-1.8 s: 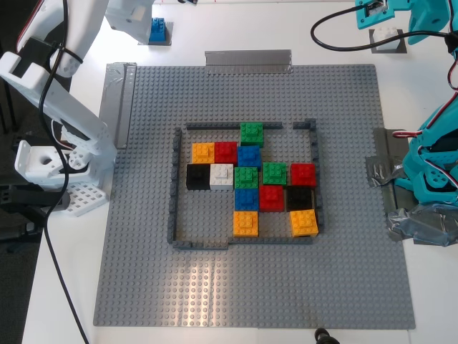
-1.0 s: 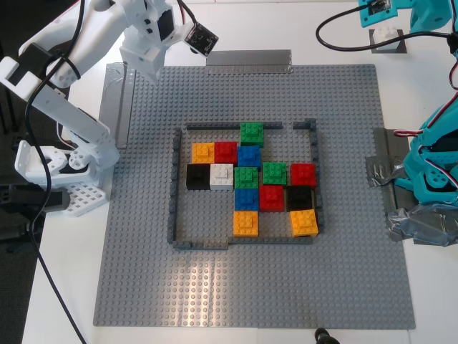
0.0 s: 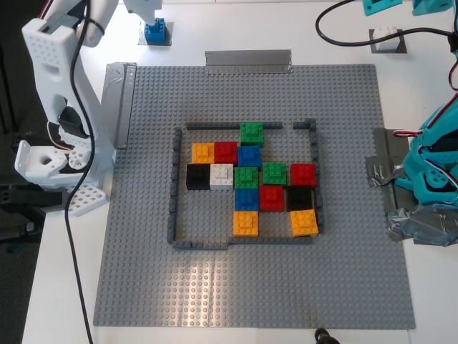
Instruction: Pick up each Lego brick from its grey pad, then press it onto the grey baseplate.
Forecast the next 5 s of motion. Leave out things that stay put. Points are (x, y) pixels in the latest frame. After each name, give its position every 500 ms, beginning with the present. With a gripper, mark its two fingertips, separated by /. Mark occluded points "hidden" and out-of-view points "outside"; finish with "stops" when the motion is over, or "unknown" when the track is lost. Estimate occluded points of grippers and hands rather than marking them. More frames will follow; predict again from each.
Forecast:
blue Lego brick: (155, 31) (155, 31) (155, 31) (156, 31) (156, 31) (158, 29) (157, 22) (160, 27) hidden hidden (200, 119)
robot's left gripper: (414, 11)/(414, 11) (407, 17)/(407, 7) (398, 29)/(396, 20) (387, 31)/(383, 19) (387, 31)/(383, 18) (391, 40)/(387, 27) (391, 35)/(387, 23) (390, 42)/(385, 30) (389, 42)/(385, 30) (390, 34)/(386, 22) (390, 35)/(387, 25)
robot's right gripper: (153, 22)/(153, 21) (150, 20)/(152, 4) (154, 31)/(156, 16) (154, 29)/(157, 14) (155, 29)/(157, 18) (156, 25)/(157, 19) (157, 20)/(159, 14) (155, 26)/(160, 20) (160, 57)/(166, 53) (183, 106)/(191, 104) (195, 117)/(202, 116)

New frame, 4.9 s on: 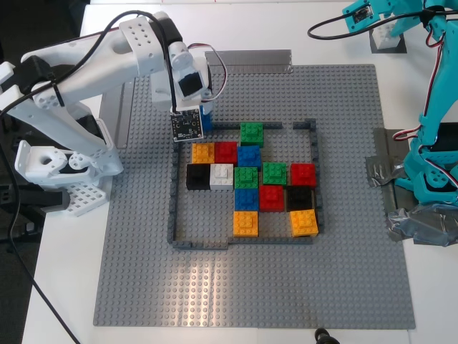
blue Lego brick: (200, 118) (201, 123) (201, 128) (202, 132) (202, 133) (200, 135) stops
white Lego brick: (386, 37) (387, 37) (387, 37) (386, 30) hidden hidden (315, 144) (315, 203) (298, 215) (282, 208) (270, 204)
robot's left gripper: (390, 35)/(386, 22) (390, 35)/(388, 28) (390, 35)/(388, 30) (398, 18)/(396, 13) (362, 27)/(357, 21) (333, 72)/(327, 68) (323, 147)/(316, 144) (334, 201)/(326, 198) (306, 219)/(299, 215) (288, 228)/(280, 226) (275, 197)/(268, 196)
robot's right gripper: (194, 114)/(201, 114) (196, 125)/(203, 124) (194, 129)/(202, 128) (195, 132)/(202, 132) (195, 133)/(205, 132) (190, 135)/(197, 135) (191, 139)/(198, 138) (195, 137)/(205, 136) (191, 133)/(204, 132) (184, 110)/(190, 108) (167, 79)/(167, 79)

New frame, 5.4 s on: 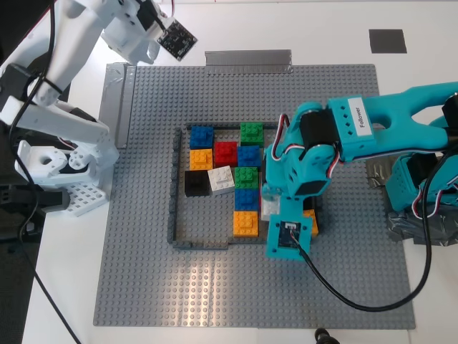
white Lego brick: (276, 207) (285, 225) (284, 229) (278, 221) (277, 220) (273, 216) (276, 219) stops
robot's left gripper: (282, 203)/(274, 202) (292, 219)/(284, 220) (291, 223)/(283, 224) (285, 216)/(277, 216) (284, 217)/(277, 217) (278, 211)/(271, 211) (284, 215)/(277, 214) (280, 219)/(272, 218) (280, 218)/(273, 218) (280, 218)/(273, 218) (283, 218)/(260, 218)
robot's right gripper: (153, 59)/(154, 59) (168, 50)/(169, 50) (170, 44)/(170, 44) (164, 47)/(164, 47) (161, 55)/(161, 54) (159, 56)/(159, 56) (157, 59)/(157, 59) (157, 59)/(157, 59) (153, 65)/(153, 64) (154, 63)/(154, 62) (150, 67)/(151, 66)

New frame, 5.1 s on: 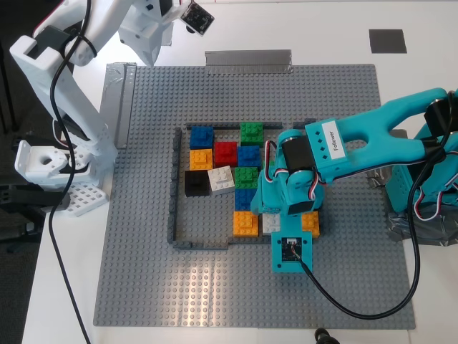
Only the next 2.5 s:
robot's left gripper: (289, 217)/(265, 217) (279, 189)/(254, 185) (314, 59)/(314, 59) (416, 12)/(416, 12) (444, 47)/(444, 47) (436, 47)/(436, 47)

